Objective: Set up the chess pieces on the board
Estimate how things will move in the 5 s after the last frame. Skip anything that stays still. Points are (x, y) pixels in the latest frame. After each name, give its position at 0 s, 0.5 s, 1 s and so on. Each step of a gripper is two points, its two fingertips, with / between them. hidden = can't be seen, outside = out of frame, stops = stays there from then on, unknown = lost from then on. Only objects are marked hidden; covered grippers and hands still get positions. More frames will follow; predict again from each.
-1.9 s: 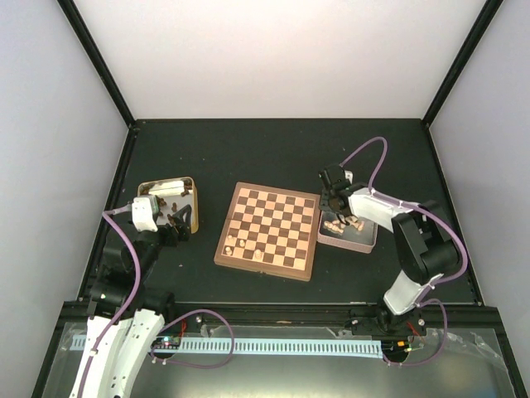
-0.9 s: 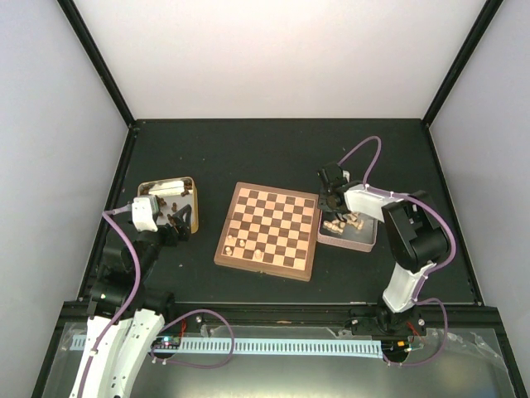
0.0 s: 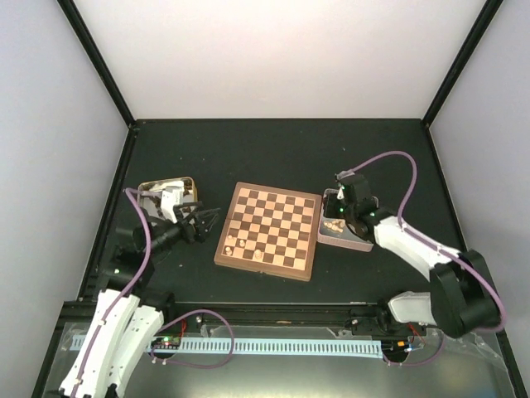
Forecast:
light wooden pawn: hidden (276, 214) hidden hidden (263, 225) hidden hidden hidden hidden hidden (250, 245)
left gripper: (219, 217)/(221, 208) (253, 220)/(253, 216) (264, 222)/(264, 218) (264, 224)/(264, 220) (261, 227)/(261, 223) (250, 241)/(253, 236) (250, 245)/(253, 241) (249, 246)/(253, 242) (249, 245)/(253, 240) (248, 243)/(253, 236) (237, 227)/(244, 216)
right gripper: (326, 215)/(327, 210) (284, 217)/(286, 213) (266, 225)/(268, 220) (264, 230)/(267, 220) (271, 231)/(275, 215) (298, 232)/(290, 216) (299, 233)/(292, 219) (300, 234)/(293, 220) (307, 230)/(302, 216) (319, 223)/(318, 210) (335, 213)/(337, 205)

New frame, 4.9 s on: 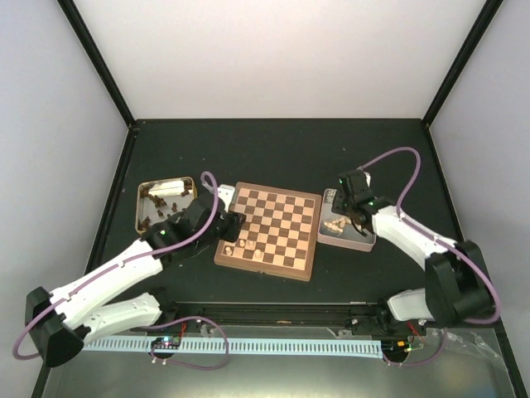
left gripper: (239, 227)/(246, 216) (224, 226)/(230, 213) (218, 226)/(226, 212) (212, 224)/(220, 211) (199, 222)/(208, 210) (192, 222)/(203, 211) (189, 223)/(201, 212) (187, 223)/(200, 213) (186, 224)/(200, 214) stops
right gripper: (336, 213)/(338, 205) (330, 211)/(334, 204) (330, 211)/(332, 206) (333, 209)/(335, 205) (300, 224)/(300, 220) (279, 236)/(278, 232) (269, 244)/(267, 240) (263, 249)/(260, 244) (289, 235)/(286, 228) (339, 217)/(340, 210) (347, 216)/(350, 210)

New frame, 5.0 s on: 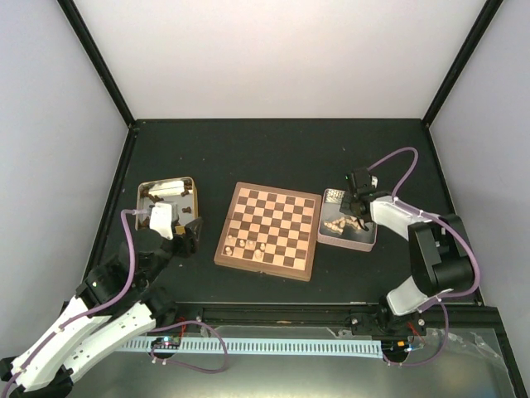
right gripper: (347, 216)/(350, 210) (348, 216)/(350, 211) (347, 208)/(349, 204) (310, 227)/(310, 223) (274, 252)/(272, 247) (275, 249)/(272, 243) (288, 239)/(285, 233) (301, 230)/(298, 223) (329, 226)/(330, 219) (342, 225)/(344, 218) (341, 226)/(343, 220)

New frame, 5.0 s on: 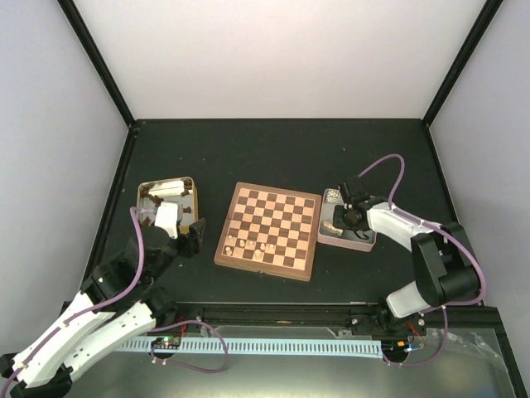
right gripper: (341, 226)/(343, 221) (322, 228)/(322, 224) (291, 245)/(289, 241) (283, 252)/(281, 247) (291, 246)/(289, 241) (308, 236)/(307, 229) (325, 225)/(325, 217) (348, 220)/(351, 214) (353, 225)/(356, 220) (353, 224)/(355, 220) (342, 221)/(344, 217)

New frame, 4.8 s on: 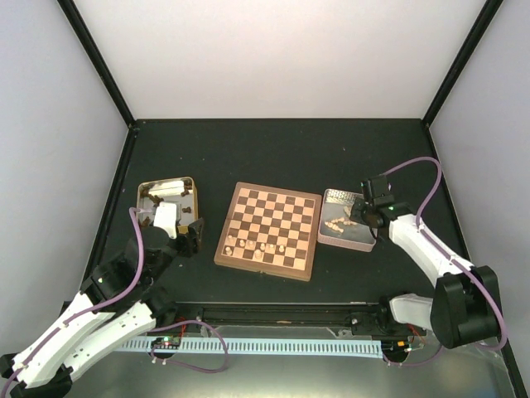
left gripper: (189, 226)/(204, 218) (189, 226)/(204, 218) (176, 226)/(190, 217) stops
right gripper: (354, 221)/(355, 216) (321, 222)/(321, 217) (248, 250)/(246, 246) (241, 254)/(239, 250) (236, 258)/(233, 253) (235, 257)/(232, 251) (236, 258)/(231, 251) (261, 240)/(257, 232) (324, 226)/(325, 219) (341, 224)/(344, 217) (340, 223)/(342, 218)

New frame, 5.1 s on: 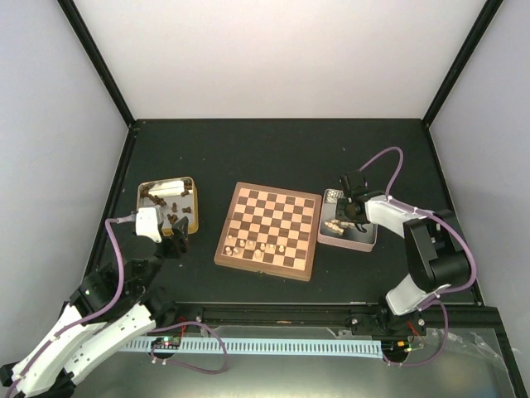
light wooden chess piece: (341, 221) (341, 221) (311, 209) hidden hidden (242, 223) (241, 223) (241, 222) hidden hidden hidden
left gripper: (172, 226)/(186, 216) (174, 226)/(188, 216) (207, 230)/(217, 219) (235, 230)/(241, 219) (249, 226)/(252, 218) (247, 226)/(251, 219) (247, 225)/(250, 219) (252, 231)/(253, 226) (260, 245)/(260, 240) (267, 258)/(266, 253) (267, 257)/(265, 253)
right gripper: (340, 222)/(342, 218) (340, 221)/(342, 217) (310, 212)/(313, 207) (274, 217)/(277, 212) (248, 229)/(249, 224) (245, 228)/(246, 223) (246, 229)/(250, 219) (263, 229)/(272, 213) (292, 227)/(297, 211) (318, 226)/(320, 208) (319, 226)/(320, 208)

